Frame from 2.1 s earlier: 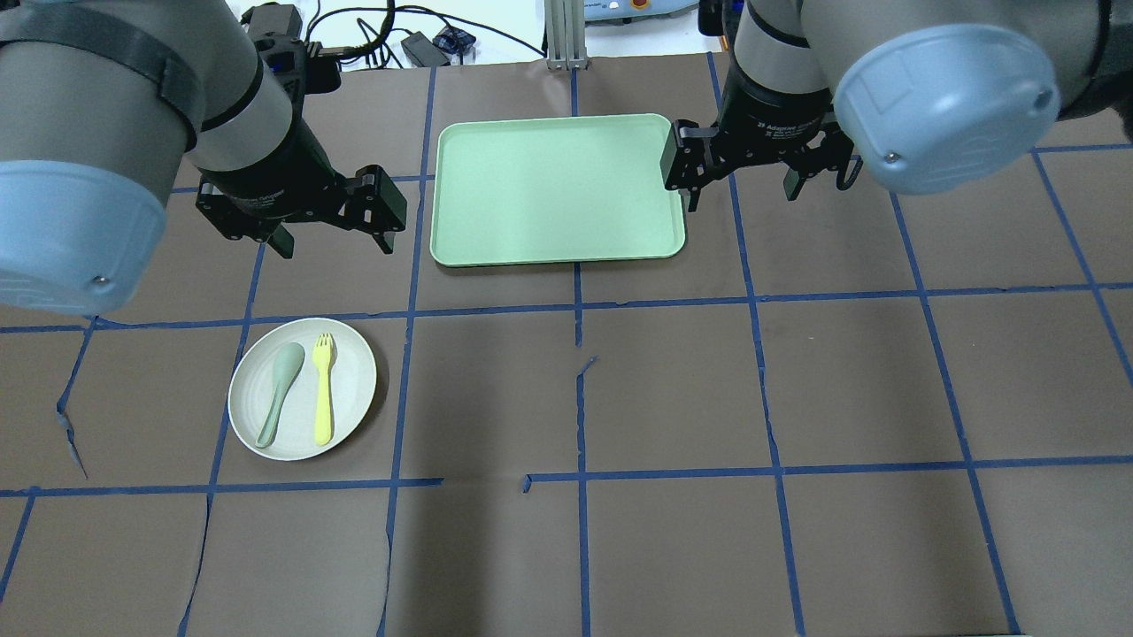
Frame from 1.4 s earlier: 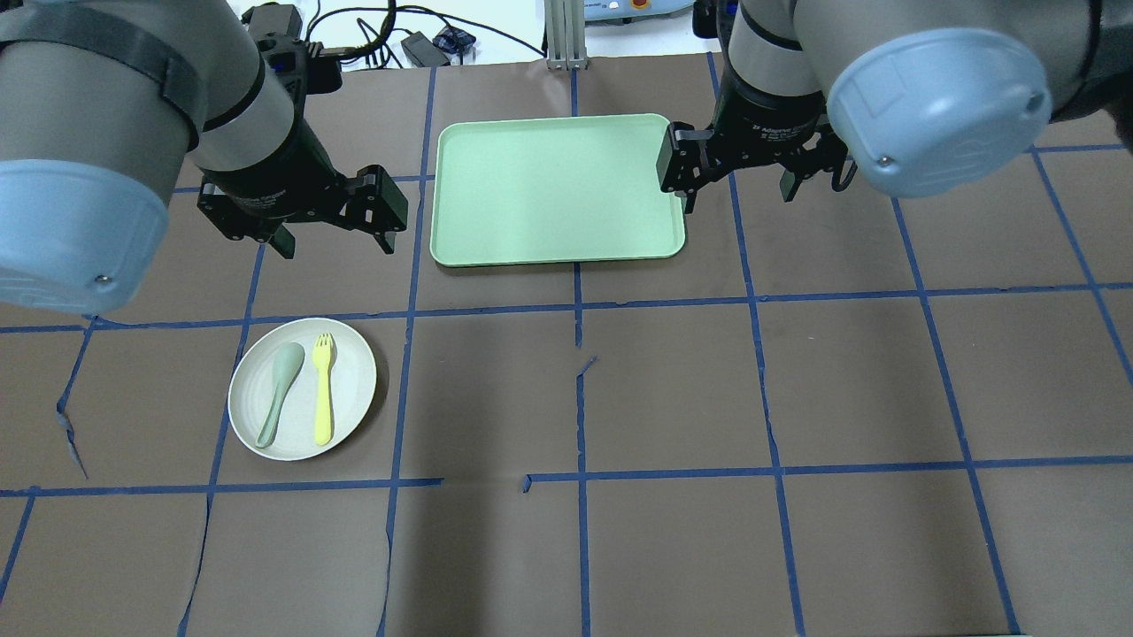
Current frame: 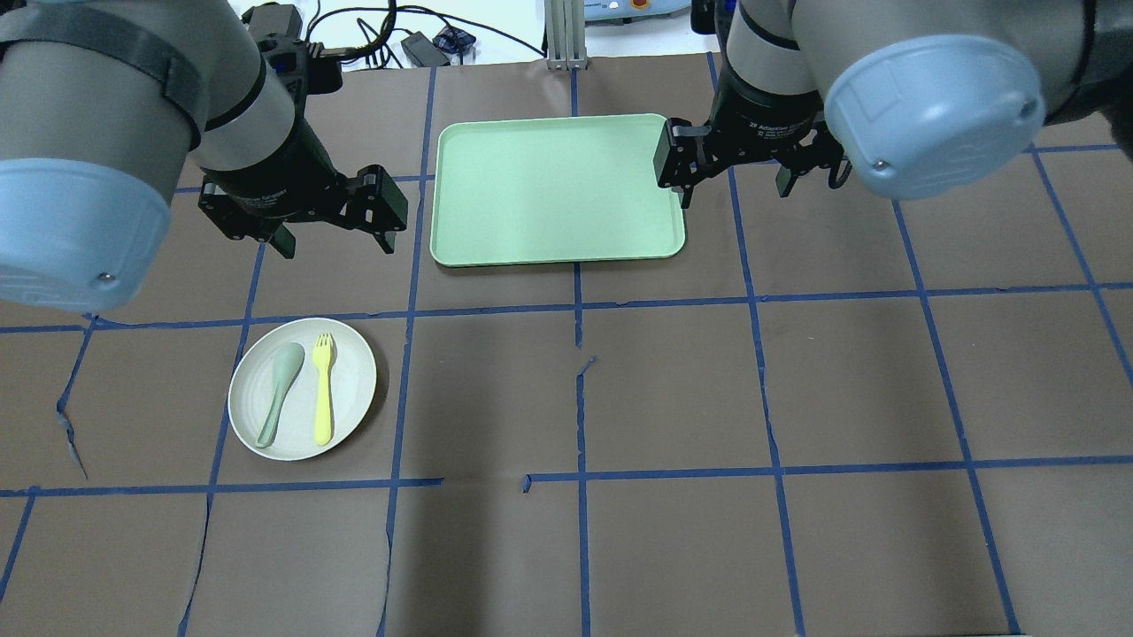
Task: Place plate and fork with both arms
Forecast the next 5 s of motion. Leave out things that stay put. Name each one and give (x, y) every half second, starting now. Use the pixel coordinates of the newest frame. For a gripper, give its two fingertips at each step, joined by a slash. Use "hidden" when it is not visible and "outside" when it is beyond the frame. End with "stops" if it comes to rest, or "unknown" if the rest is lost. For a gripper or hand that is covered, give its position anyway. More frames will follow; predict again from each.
white round plate: (303, 389) (303, 389) (303, 389) (303, 389) (303, 389) (319, 354) (360, 284) (451, 217) (542, 172) (551, 178) (552, 179)
yellow plastic fork: (324, 389) (324, 389) (324, 389) (324, 389) (324, 389) (339, 355) (379, 286) (465, 220) (551, 177) (562, 184) (563, 184)
pale green spoon: (281, 391) (281, 391) (281, 391) (281, 391) (281, 391) (299, 357) (343, 289) (432, 224) (522, 179) (532, 184) (533, 184)
robot's left gripper: (297, 250)/(387, 244) (240, 267)/(322, 260) (178, 336)/(248, 335) (199, 390)/(257, 387) (229, 402)/(251, 401) (243, 382)/(248, 382) (286, 296)/(289, 295) (397, 203)/(400, 202) (476, 184)/(478, 183) (486, 188)/(499, 184) (409, 179)/(459, 165)

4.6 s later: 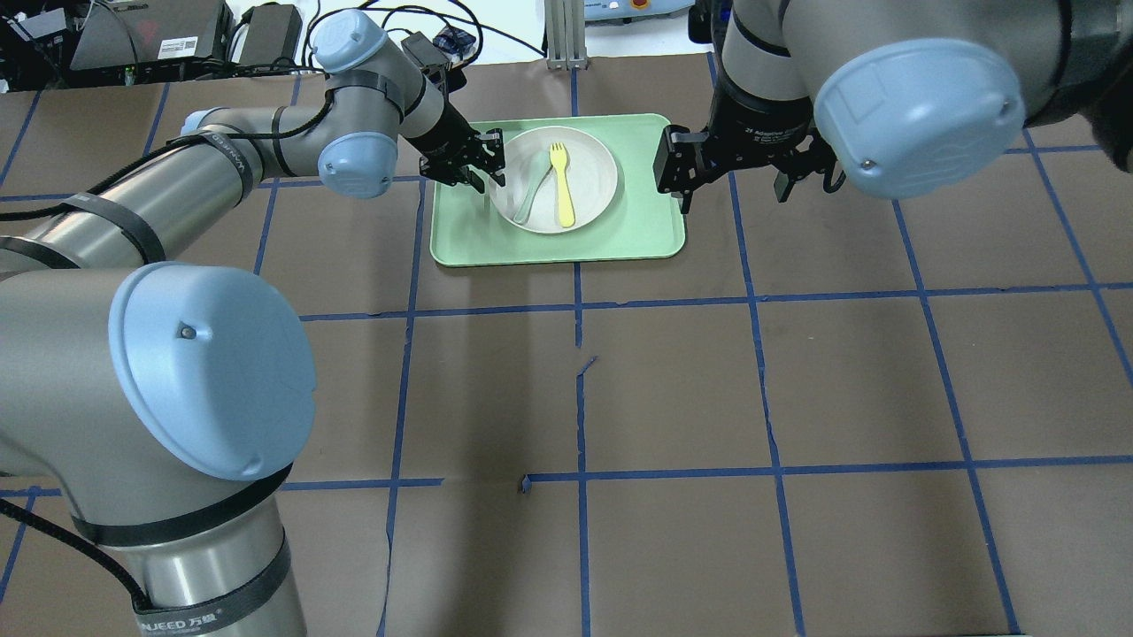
yellow plastic fork: (563, 184) (563, 184) (563, 184) (563, 184) (563, 184) (563, 184) (563, 184) (563, 184) (564, 180) (570, 168) (593, 166)
robot's left gripper: (482, 187)/(499, 181) (391, 176)/(447, 163) (309, 182)/(387, 170) (302, 238)/(389, 218) (309, 257)/(398, 237) stops
robot's right gripper: (687, 204)/(775, 194) (687, 203)/(775, 194) (687, 203)/(776, 194) (685, 202)/(773, 193) (644, 160)/(723, 153) (556, 139)/(618, 140) (544, 180)/(597, 179) (556, 198)/(588, 196) (557, 201)/(582, 200) (562, 195)/(576, 194) (597, 170)/(611, 169)

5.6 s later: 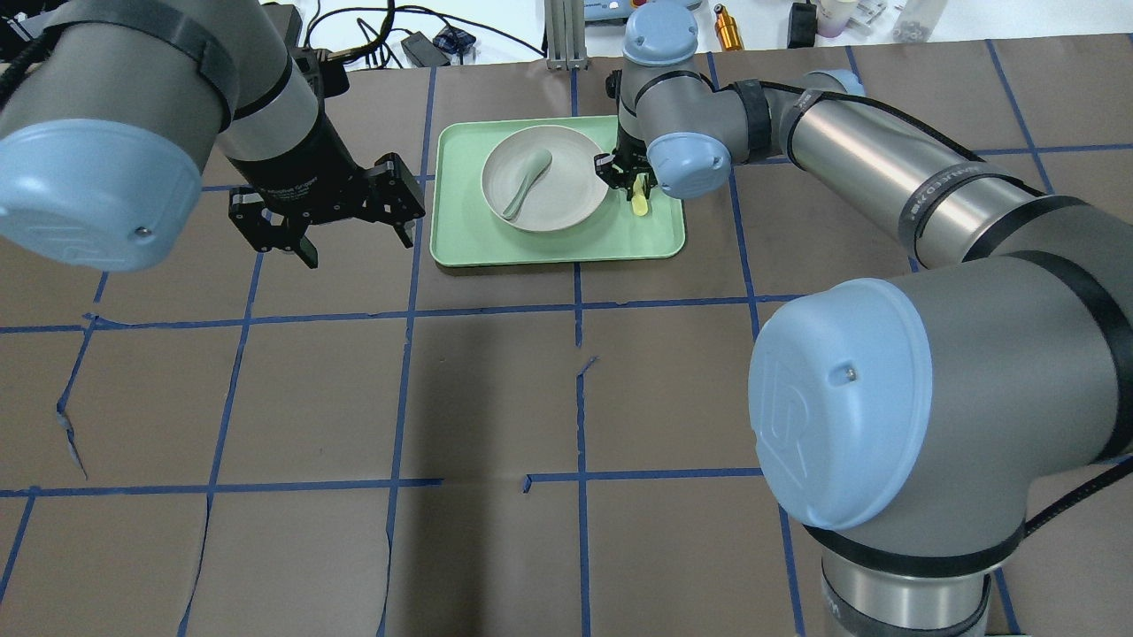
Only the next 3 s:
robot's left gripper: (319, 260)/(405, 240) (320, 260)/(406, 240) (319, 262)/(405, 242) (319, 263)/(405, 243) (319, 262)/(406, 243) (339, 227)/(418, 208) (326, 246)/(412, 228)
robot's right gripper: (632, 192)/(646, 191) (640, 181)/(678, 177) (685, 140)/(762, 133) (724, 191)/(813, 183) (729, 218)/(819, 209) stops

